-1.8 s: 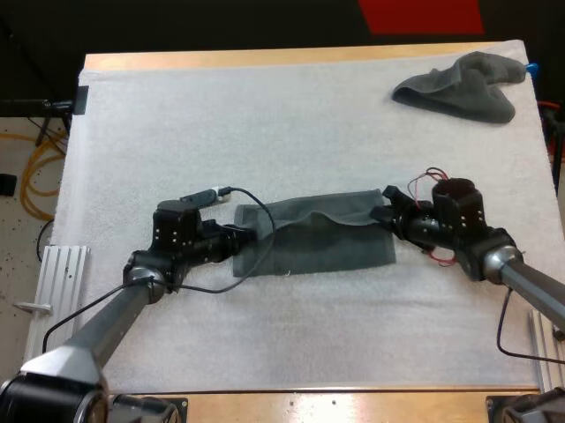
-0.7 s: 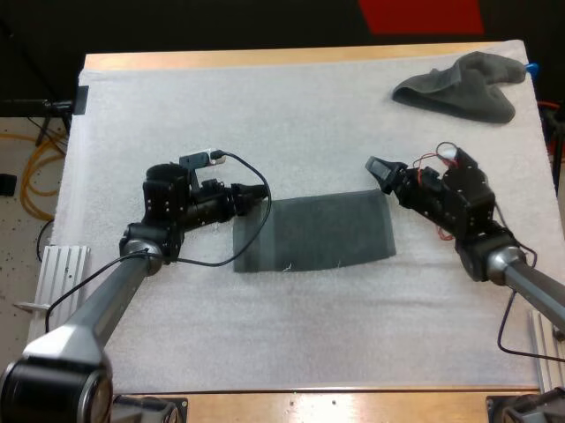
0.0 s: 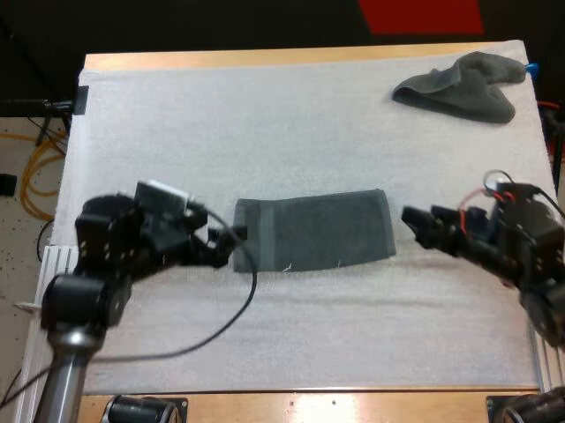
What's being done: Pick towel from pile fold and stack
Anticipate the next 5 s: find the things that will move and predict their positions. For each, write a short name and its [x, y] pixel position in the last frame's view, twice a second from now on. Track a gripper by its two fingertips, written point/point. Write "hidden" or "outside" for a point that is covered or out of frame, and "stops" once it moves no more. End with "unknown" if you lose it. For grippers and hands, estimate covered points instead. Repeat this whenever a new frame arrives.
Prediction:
dark gray towel: [314, 233] [314, 233] [314, 233] [314, 233] [316, 233] [394, 226] [370, 231] [359, 232] stops
robot's left gripper: [212, 217]/[247, 224] [199, 238]/[236, 246] [200, 238]/[237, 245] [200, 241]/[237, 248] [202, 243]/[238, 249] [202, 243]/[238, 249] [203, 243]/[239, 249] [204, 243]/[239, 250] [204, 242]/[239, 249] [210, 217]/[244, 224] [271, 205]/[305, 206]
robot's right gripper: [408, 214]/[437, 203] [426, 234]/[459, 224] [390, 216]/[418, 208] [368, 226]/[391, 220] [378, 228]/[380, 227] [459, 209]/[460, 209] [370, 229]/[370, 229] [346, 230]/[352, 228] [320, 233]/[354, 210] [370, 228]/[416, 189] [428, 281]/[483, 245]

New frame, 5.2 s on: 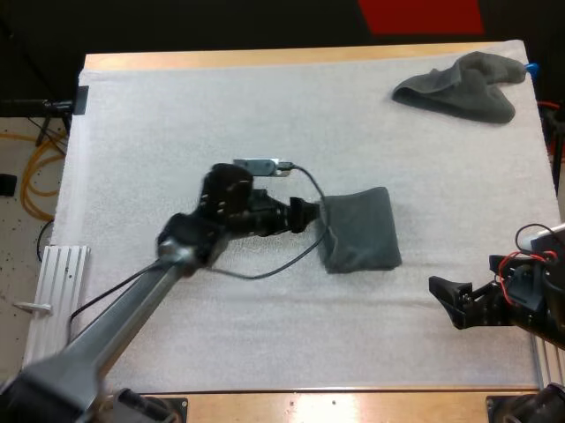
dark gray towel: [357, 232] [357, 232] [360, 232] [365, 234] [259, 231] [177, 228] [149, 228] stops
robot's left gripper: [293, 208]/[326, 203] [314, 232]/[342, 217] [343, 242]/[375, 230] [357, 245]/[364, 242] [278, 223]/[280, 223] [147, 218]/[149, 218] [112, 213]/[142, 215] [84, 172]/[119, 172] [123, 191]/[156, 186] [136, 181]/[168, 179] [137, 181]/[169, 179]
robot's right gripper: [432, 286]/[487, 250] [433, 285]/[489, 249] [435, 282]/[492, 248] [435, 282]/[492, 248] [434, 281]/[490, 246] [431, 279]/[488, 244] [431, 279]/[487, 243] [429, 282]/[483, 245] [421, 286]/[472, 247] [381, 226]/[429, 194] [467, 173]/[525, 155]

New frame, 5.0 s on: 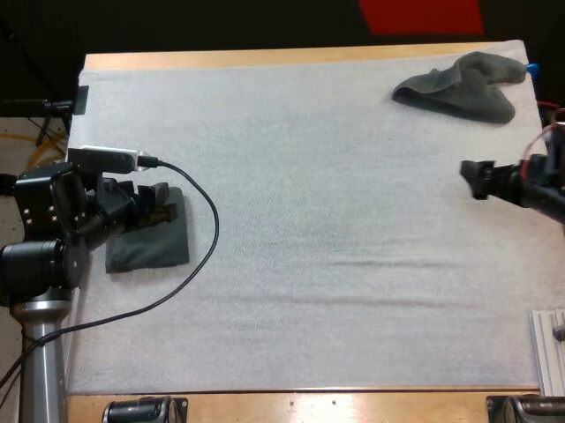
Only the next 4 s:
robot's left gripper: [137, 181]/[169, 179] [131, 187]/[169, 192] [77, 254]/[124, 260] [80, 342]/[124, 346] [79, 360]/[122, 361] [103, 304]/[142, 305] [116, 300]/[153, 300] stops
robot's right gripper: [467, 173]/[525, 155] [506, 199]/outside [526, 246]/outside [515, 300]/outside [505, 303]/outside [504, 299]/outside [491, 300]/[562, 281] stops

